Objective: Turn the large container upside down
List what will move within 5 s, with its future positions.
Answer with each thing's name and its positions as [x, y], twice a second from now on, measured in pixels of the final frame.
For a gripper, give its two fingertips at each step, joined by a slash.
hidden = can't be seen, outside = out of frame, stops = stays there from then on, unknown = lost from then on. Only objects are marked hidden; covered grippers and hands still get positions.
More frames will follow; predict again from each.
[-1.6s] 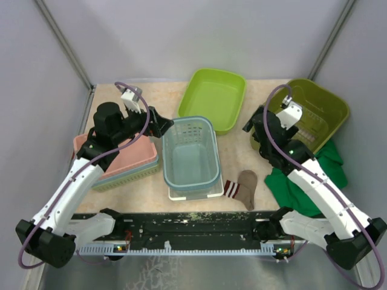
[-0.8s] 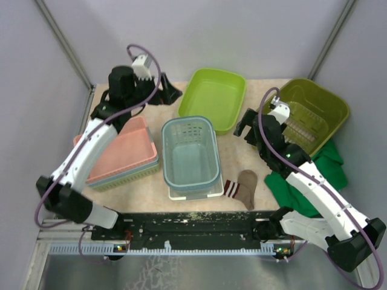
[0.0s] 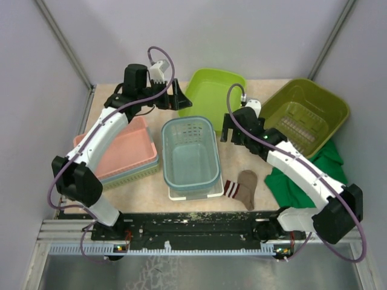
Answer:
large olive-green slotted basket: [300, 123] [300, 123] [300, 123] [300, 123] [300, 123] [300, 123] [289, 117] [272, 108] [234, 97] [209, 93] [231, 98]
lime-green tub: [212, 100] [212, 100] [212, 100] [212, 100] [212, 100] [212, 100] [210, 100] [207, 99] [179, 99] [156, 100] [157, 100]
teal perforated basket: [190, 154] [184, 157] [178, 159] [176, 160] [176, 160] [175, 162] [175, 163] [175, 163] [175, 164] [174, 166] [175, 167]
white basket with grey handles: [194, 164] [188, 166] [182, 168] [180, 169] [180, 169] [180, 169] [180, 169] [180, 169] [179, 170] stops
nested pink, blue and pale green baskets: [117, 154] [114, 154] [111, 154] [110, 154] [110, 154] [110, 154] [110, 154] [110, 154] [109, 156] [106, 158] [105, 159]
robot's left gripper: [178, 103]/[192, 104] [182, 105]/[194, 105] [183, 108]/[195, 109] [181, 103]/[194, 104] [199, 105]/[214, 107] [192, 120]/[207, 124] [187, 103]/[203, 109] [178, 102]/[194, 108] [172, 105]/[189, 110] [167, 101]/[184, 108] [168, 104]/[185, 110]
robot's right gripper: [224, 135]/[247, 137] [225, 166]/[247, 168] [206, 187]/[227, 185] [231, 141]/[252, 148] [234, 116]/[254, 126] [259, 100]/[278, 112] [257, 110]/[261, 112] [244, 108]/[245, 109] [206, 96]/[208, 97] [223, 90]/[223, 91] [250, 97]/[249, 98]

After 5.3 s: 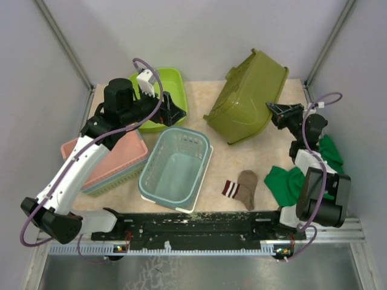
large olive-green slotted basket: [248, 98] [252, 107] [257, 116] [258, 118] [258, 118] [248, 123] [259, 122] [278, 114] [293, 109] [297, 108] [299, 108]
robot's left gripper: [168, 106]/[185, 112] [172, 110]/[188, 116] [175, 115]/[190, 121] [175, 116]/[191, 121] [175, 118]/[190, 124] [175, 117]/[191, 123] [175, 118]/[191, 124] [174, 119]/[189, 125] [174, 120]/[190, 125] [176, 120]/[191, 126] [169, 115]/[186, 119]
robot's right gripper: [266, 104]/[266, 106] [277, 118]/[280, 134] [287, 116]/[299, 132] [262, 133]/[277, 148] [265, 139]/[270, 146] [275, 142]/[276, 142] [302, 134]/[303, 135] [321, 126]/[321, 126] [331, 119]/[335, 123] [300, 97]/[315, 106] [241, 121]/[256, 124]

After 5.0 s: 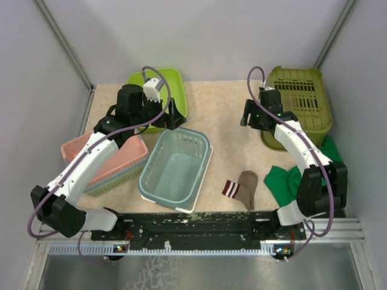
teal perforated basket: [175, 167] [175, 167] [175, 167] [174, 168] [174, 168] [174, 165] [214, 115] [233, 117] [235, 126] stops
white basket with grey handles: [177, 173] [177, 173] [177, 173] [176, 174] [175, 175] [174, 176] [174, 175] [174, 175] [174, 176] [159, 170] [158, 170]
nested pink, blue and pale green baskets: [105, 159] [105, 159] [105, 159] [105, 159] [105, 159] [106, 158] [106, 158] [106, 158] [106, 157] [87, 156] [86, 156]
robot's left gripper: [169, 115]/[186, 119] [167, 115]/[184, 120] [163, 116]/[181, 120] [146, 111]/[165, 111] [148, 113]/[167, 113] [147, 108]/[166, 109] [143, 98]/[163, 100] [172, 135]/[189, 138] [169, 160]/[187, 161] [146, 158]/[164, 152] [150, 145]/[167, 140]
robot's right gripper: [242, 122]/[256, 125] [260, 123]/[275, 126] [241, 114]/[259, 117] [198, 146]/[215, 149] [202, 151]/[205, 152] [203, 144]/[205, 144] [246, 100]/[248, 101] [259, 103]/[261, 103] [250, 102]/[268, 103] [219, 108]/[239, 108] [203, 138]/[211, 138]

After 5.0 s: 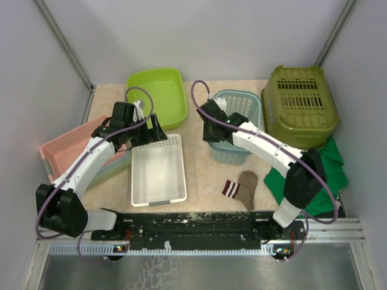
teal perforated basket: [235, 126] [213, 114] [216, 114] [215, 118] [215, 118] [215, 118] [216, 118] [220, 119] [223, 119] stops
robot's left gripper: [150, 142]/[167, 138] [151, 131]/[168, 127] [161, 127]/[175, 125] [167, 130]/[180, 127] [174, 130]/[187, 127] [176, 131]/[189, 128] [178, 130]/[189, 127] [178, 130]/[189, 127] [179, 129]/[190, 126] [182, 127]/[193, 125] [159, 117]/[170, 111]
robot's right gripper: [207, 138]/[208, 138] [202, 115]/[204, 116] [221, 118]/[223, 119] [228, 118]/[241, 123] [224, 108]/[238, 111] [225, 113]/[234, 114] [229, 113]/[232, 114] [246, 118]/[248, 119] [247, 125]/[249, 126] [258, 119]/[267, 124] [198, 142]/[209, 140]

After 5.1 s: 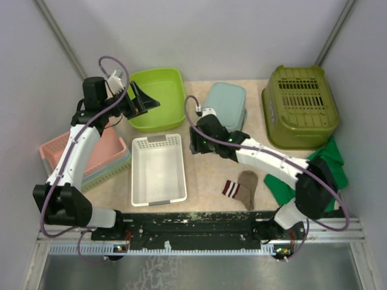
lime-green tub: [157, 100] [157, 100] [157, 100] [157, 100] [157, 100] [157, 100] [157, 100] [156, 100] [153, 101] [171, 98] [187, 96]
teal perforated basket: [225, 118] [227, 113] [229, 107] [234, 100] [241, 93] stops
robot's left gripper: [149, 111]/[160, 104] [147, 115]/[159, 109] [143, 118]/[157, 112] [142, 128]/[156, 122] [148, 130]/[164, 126] [158, 128]/[175, 128] [156, 125]/[175, 124] [172, 108]/[191, 109] [182, 114]/[186, 114] [190, 103]/[190, 103] [197, 97]/[198, 97]
robot's right gripper: [191, 147]/[202, 145] [225, 122]/[235, 125] [198, 121]/[208, 122] [223, 114]/[226, 114] [224, 121]/[229, 122] [244, 111]/[249, 113] [248, 119]/[255, 123] [247, 125]/[262, 129] [252, 139]/[268, 145] [252, 138]/[267, 144] [255, 136]/[270, 142]

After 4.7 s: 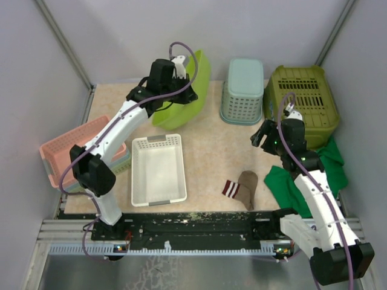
lime-green tub: [183, 94] [191, 98] [196, 100] [192, 98] [188, 96] [189, 97] [192, 101] [194, 105] stops
white basket with grey handles: [158, 170] [156, 176] [155, 179] stops
robot's left gripper: [196, 96]/[196, 96] [189, 100]/[189, 100] [187, 98]/[187, 98] [172, 99]/[172, 99] [165, 100]/[165, 100] [167, 121]/[167, 121] [162, 125]/[165, 119] [155, 106]/[164, 94] [165, 105]/[175, 95] [170, 96]/[178, 87] [158, 91]/[170, 83]
robot's right gripper: [253, 137]/[268, 143] [256, 136]/[271, 142] [256, 136]/[271, 142] [255, 137]/[271, 143] [255, 140]/[270, 146] [254, 143]/[269, 149] [254, 144]/[269, 150] [255, 144]/[270, 151] [260, 150]/[275, 157] [261, 155]/[276, 162] [255, 155]/[268, 163]

